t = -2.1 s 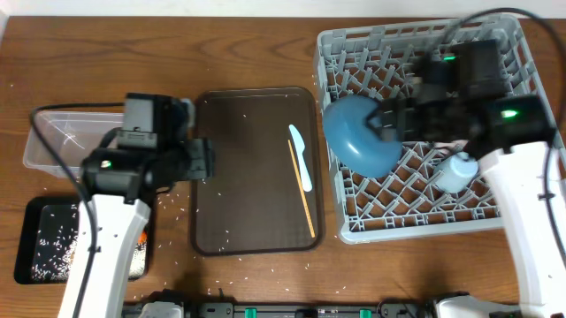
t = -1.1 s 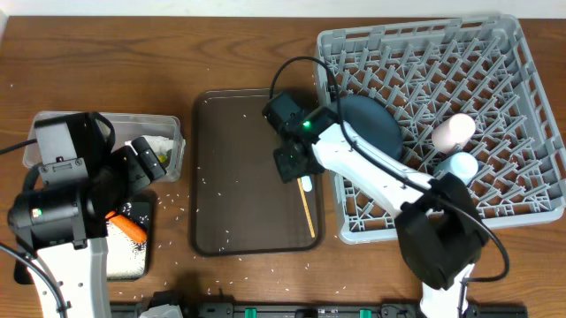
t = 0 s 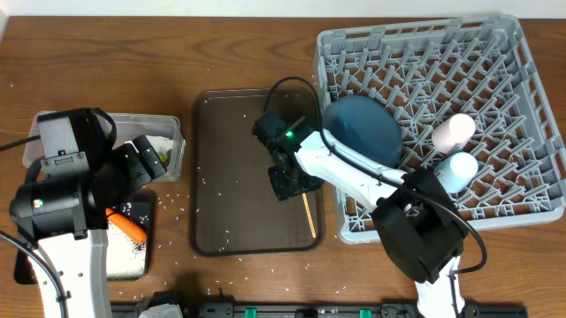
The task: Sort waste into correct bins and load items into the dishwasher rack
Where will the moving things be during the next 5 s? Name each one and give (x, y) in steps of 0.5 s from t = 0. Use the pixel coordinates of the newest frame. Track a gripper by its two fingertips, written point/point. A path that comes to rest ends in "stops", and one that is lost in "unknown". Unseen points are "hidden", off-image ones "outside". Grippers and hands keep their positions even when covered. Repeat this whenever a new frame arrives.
wooden chopstick: (302, 188) (302, 188) (300, 190) (324, 163) (348, 135) (371, 108) (409, 115) (415, 130) (404, 146) stops
robot's right gripper: (283, 195)/(301, 189) (286, 197)/(306, 191) (285, 194)/(300, 190) (292, 189)/(292, 189) (290, 175)/(290, 175) (373, 110)/(373, 110) (422, 114)/(422, 114) (408, 118)/(429, 116) (300, 132)/(314, 125) (282, 158)/(297, 153) (291, 152)/(307, 149)

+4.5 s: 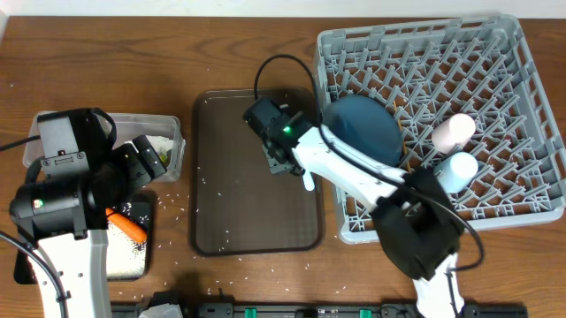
light blue plastic knife: (301, 157) (301, 157) (300, 157) (298, 156) (297, 154) (296, 152) (294, 154) (290, 157) (286, 130) (408, 92) (408, 108)
robot's right gripper: (282, 158)/(297, 153) (291, 152)/(307, 149) (293, 156)/(301, 154) (296, 151)/(296, 151) (290, 122)/(291, 121) (283, 152)/(297, 146) (294, 158)/(294, 158) (291, 158)/(291, 158) (290, 130)/(290, 130) (414, 100)/(414, 100) (427, 123)/(427, 123)

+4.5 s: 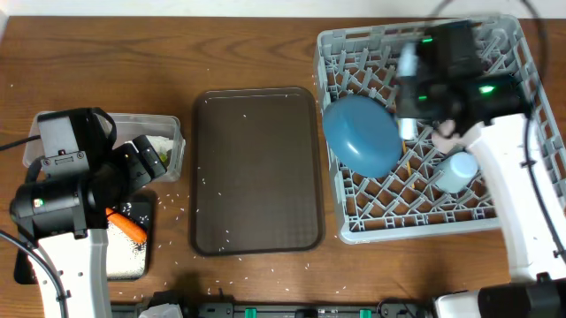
light blue plastic knife: (408, 92) (408, 108) (409, 124) (409, 133) stops
robot's left gripper: (106, 181)/(152, 156) (106, 181)/(152, 156) (106, 181)/(152, 156) (106, 181)/(152, 156) (106, 181)/(152, 156) (106, 181)/(152, 156) (106, 181)/(152, 156) (106, 181)/(152, 156) (106, 181)/(152, 156) (106, 181)/(152, 156) (106, 148)/(157, 129)
robot's right gripper: (414, 100)/(414, 100) (427, 123)/(427, 123) (408, 114)/(430, 114) (374, 114)/(425, 98) (422, 139)/(486, 128) (431, 146)/(491, 144) (421, 181)/(473, 183) (418, 179)/(468, 182) stops

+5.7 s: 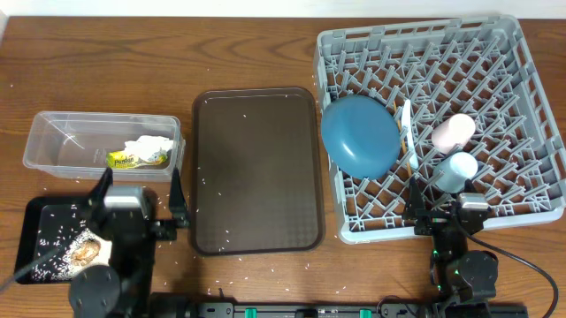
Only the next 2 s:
robot's left gripper: (115, 170)/(176, 171) (141, 173)/(194, 176) (155, 173)/(204, 177) stops

